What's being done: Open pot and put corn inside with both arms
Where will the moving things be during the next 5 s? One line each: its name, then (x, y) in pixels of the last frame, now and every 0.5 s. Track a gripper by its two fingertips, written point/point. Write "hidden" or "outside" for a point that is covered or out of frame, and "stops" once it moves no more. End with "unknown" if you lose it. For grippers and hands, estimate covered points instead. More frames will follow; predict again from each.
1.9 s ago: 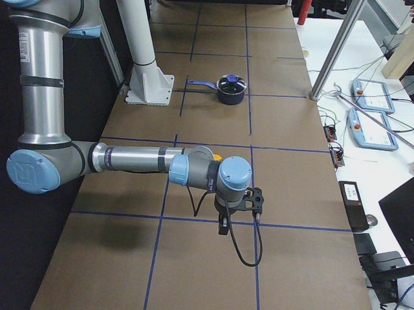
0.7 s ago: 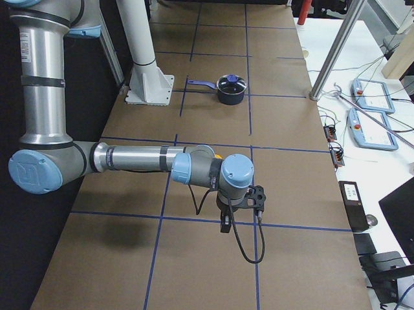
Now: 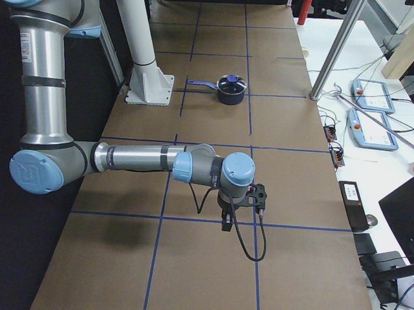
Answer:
robot's left gripper: outside (226, 3)/(225, 8) (223, 22)/(223, 28) (227, 36)/(227, 44) (234, 49)/(235, 58) (235, 66)/(237, 75) (232, 71)/(234, 81) (230, 74)/(231, 83) (230, 75)/(231, 85) (230, 77)/(231, 85) (230, 76)/(231, 82)
robot's right gripper: (226, 202)/(225, 226) (226, 201)/(225, 225) (231, 197)/(231, 221) (232, 196)/(232, 220) (232, 193)/(232, 217) stops

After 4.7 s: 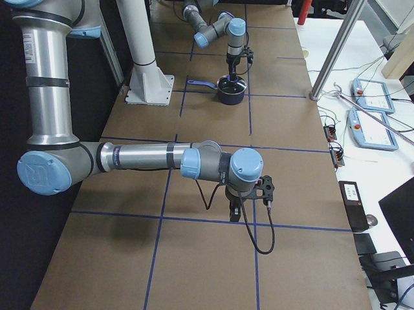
glass lid with blue knob: (232, 83) (231, 76) (231, 68) (230, 63) (227, 62) (225, 61) (226, 65) stops
robot's left gripper: (230, 78)/(231, 85) (231, 73)/(232, 79) (230, 63)/(230, 69) (227, 54)/(228, 60) (225, 53)/(225, 59) (224, 56)/(224, 62) (225, 61)/(226, 66) (225, 61)/(225, 67) (225, 58)/(226, 66) (226, 54)/(226, 62) (226, 50)/(227, 57)
robot's right gripper: (233, 192)/(233, 215) (233, 191)/(233, 215) (239, 186)/(237, 209) (241, 181)/(240, 204) (247, 163)/(245, 183) (241, 146)/(239, 165) (237, 137)/(233, 154) (235, 135)/(231, 151) (233, 135)/(230, 152) (226, 138)/(223, 154) (215, 144)/(212, 159)

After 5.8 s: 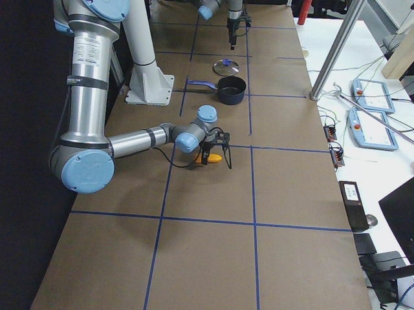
yellow corn cob: (208, 158) (208, 158) (216, 138) (224, 114) (230, 96) (233, 85) (232, 87) (231, 89) stops
robot's left gripper: (230, 44)/(232, 50) (233, 34)/(234, 41) (236, 20)/(236, 26) (240, 9)/(238, 16) (241, 5)/(239, 12) (242, 2)/(240, 8) (241, 1)/(239, 8) (241, 0)/(239, 7) outside/(239, 6) outside/(238, 4) outside/(232, 3)
robot's right gripper: (208, 150)/(205, 164) (208, 155)/(207, 162) (211, 146)/(210, 152) (223, 121)/(222, 127) (229, 93)/(229, 99) (233, 81)/(232, 86) (230, 78)/(230, 82) (231, 74)/(229, 81) (233, 71)/(231, 82) (237, 83)/(236, 95) (242, 104)/(243, 117)

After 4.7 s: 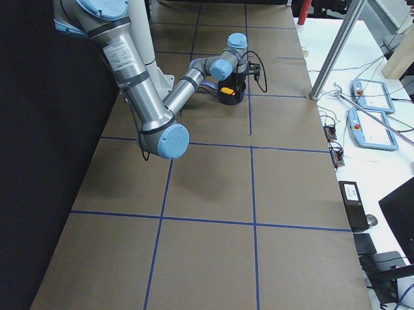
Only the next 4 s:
robot's right gripper: (239, 90)/(239, 103) (243, 112)/(245, 126) (242, 138)/(245, 155) (238, 172)/(242, 192) (229, 199)/(232, 222) (223, 206)/(225, 230) stops

